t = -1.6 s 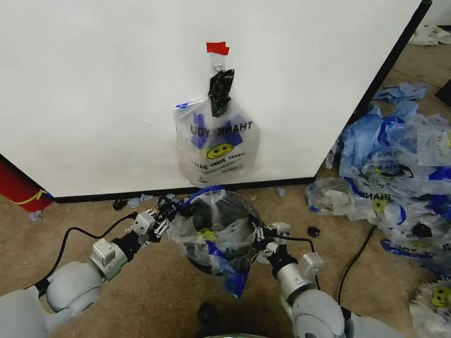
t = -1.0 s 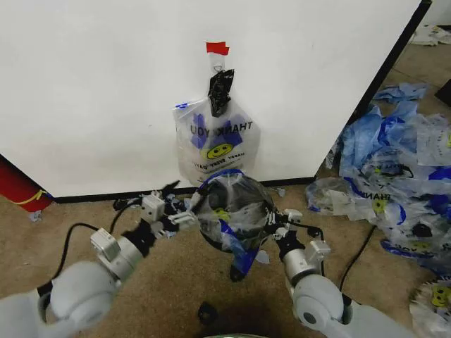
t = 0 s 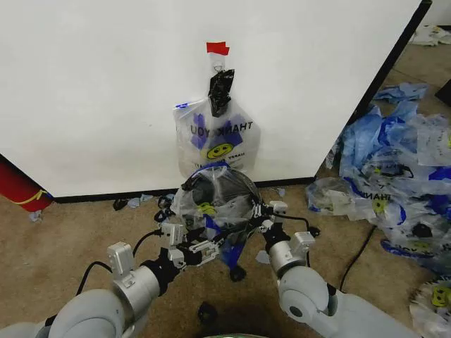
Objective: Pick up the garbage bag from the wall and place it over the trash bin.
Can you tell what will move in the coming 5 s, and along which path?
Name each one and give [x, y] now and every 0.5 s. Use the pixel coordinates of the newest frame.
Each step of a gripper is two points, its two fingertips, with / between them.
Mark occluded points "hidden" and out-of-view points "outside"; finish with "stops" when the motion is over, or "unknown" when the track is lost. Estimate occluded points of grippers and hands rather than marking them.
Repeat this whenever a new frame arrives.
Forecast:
clear garbage bag with blue handles: [218, 210] [218, 210] [220, 210] [229, 208] [236, 208] [238, 209] [239, 208] [239, 205] stops
black round trash bin: [222, 205] [222, 206] [224, 207] [234, 207] [241, 206] [244, 206] [243, 203] [242, 197] [241, 195] [239, 197] [237, 198]
robot's left gripper: [206, 228]/[227, 231] [204, 230]/[220, 231] [209, 232]/[210, 232] [204, 236]/[204, 236] [205, 246]/[205, 246] [210, 255]/[210, 255] [217, 257]/[217, 257] [225, 256]/[225, 256] [223, 261]/[223, 261] [219, 261]/[219, 261] [210, 260]/[218, 262]
robot's right gripper: [254, 193]/[254, 193] [253, 194]/[252, 194] [256, 192]/[256, 192] [268, 194]/[268, 194] [277, 195]/[277, 195] [278, 193]/[278, 193] [279, 191]/[279, 191] [275, 186]/[275, 186] [274, 184]/[274, 184] [273, 187]/[273, 187] [273, 191]/[273, 191]

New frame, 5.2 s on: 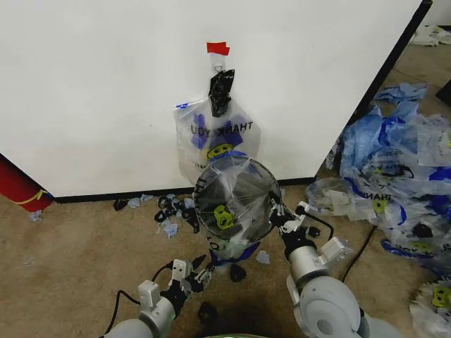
clear garbage bag with blue handles: [236, 206] [240, 211] [245, 214] [236, 215] [225, 219] [216, 221] [216, 223] [220, 225] [223, 232] [224, 237] [226, 242]
black round trash bin: [237, 199] [242, 203] [247, 207] [237, 213] [225, 219] [216, 222] [217, 225] [221, 228] [222, 233] stops
robot's left gripper: [208, 258]/[217, 260] [186, 250]/[210, 256] [160, 214]/[186, 217] [203, 199]/[215, 200] [222, 209]/[222, 209] [223, 206]/[223, 206] [225, 216]/[226, 216] [239, 218]/[239, 218] [245, 220]/[245, 220] [248, 218]/[248, 218] [254, 217]/[254, 217]
robot's right gripper: [273, 192]/[273, 192] [277, 195]/[276, 195] [280, 198]/[280, 198] [272, 196]/[272, 196] [259, 197]/[258, 197] [245, 197]/[245, 197] [248, 198]/[248, 198] [253, 200]/[253, 200] [252, 206]/[252, 206] [253, 209]/[252, 209] [253, 211]/[253, 211]

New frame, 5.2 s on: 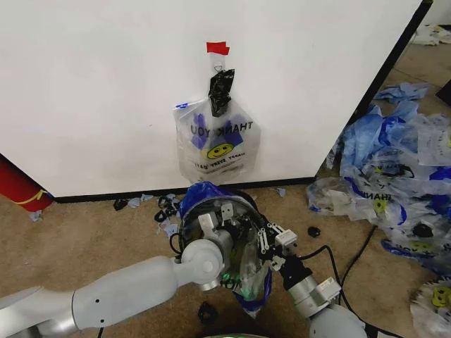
clear garbage bag with blue handles: [226, 243] [225, 245] [226, 242] [228, 237] [232, 230] [231, 229] [228, 232] [228, 234] [228, 235] [234, 231] [233, 237]
black round trash bin: [223, 236] [221, 237] [223, 234] [226, 231] [230, 224] [229, 223] [227, 226] [226, 227] [227, 227] [233, 222] [233, 223]
robot's left gripper: [252, 213]/[252, 213] [244, 206]/[244, 206] [246, 205]/[246, 205] [246, 207]/[246, 207] [258, 213]/[258, 213] [262, 214]/[262, 214] [248, 210]/[248, 210] [247, 205]/[247, 205] [248, 208]/[248, 208] [247, 210]/[247, 210] [236, 197]/[236, 197]
robot's right gripper: [253, 211]/[253, 211] [251, 214]/[250, 214] [253, 210]/[253, 210] [256, 205]/[256, 205] [260, 197]/[260, 197] [260, 197]/[260, 197] [262, 199]/[262, 199] [256, 205]/[256, 205] [259, 202]/[259, 202] [265, 200]/[265, 200] [271, 207]/[271, 207]

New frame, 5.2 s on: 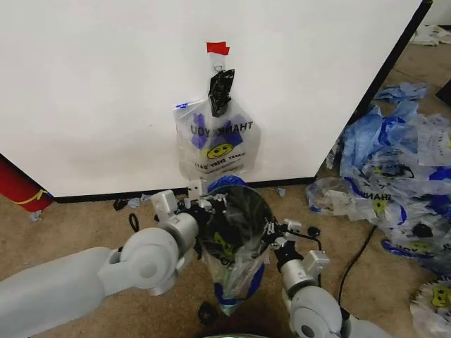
clear garbage bag with blue handles: [233, 240] [220, 253] [214, 259] [213, 257] [210, 251] stops
black round trash bin: [233, 223] [220, 233] [214, 239] [213, 238] [211, 234] stops
robot's left gripper: [229, 190]/[229, 190] [216, 192]/[217, 192] [213, 196]/[213, 196] [210, 198]/[210, 198] [201, 196]/[201, 196] [193, 193]/[193, 193] [187, 175]/[187, 175] [175, 157]/[189, 156] [135, 162]/[164, 158] [110, 169]/[141, 167] [111, 166]/[142, 164]
robot's right gripper: [265, 211]/[265, 211] [247, 225]/[247, 225] [244, 231]/[244, 231] [242, 232]/[242, 232] [247, 232]/[236, 230] [250, 221]/[227, 220] [292, 168]/[269, 170] [399, 144]/[366, 140] [435, 181]/[389, 173] [395, 196]/[356, 191] [390, 194]/[352, 190]

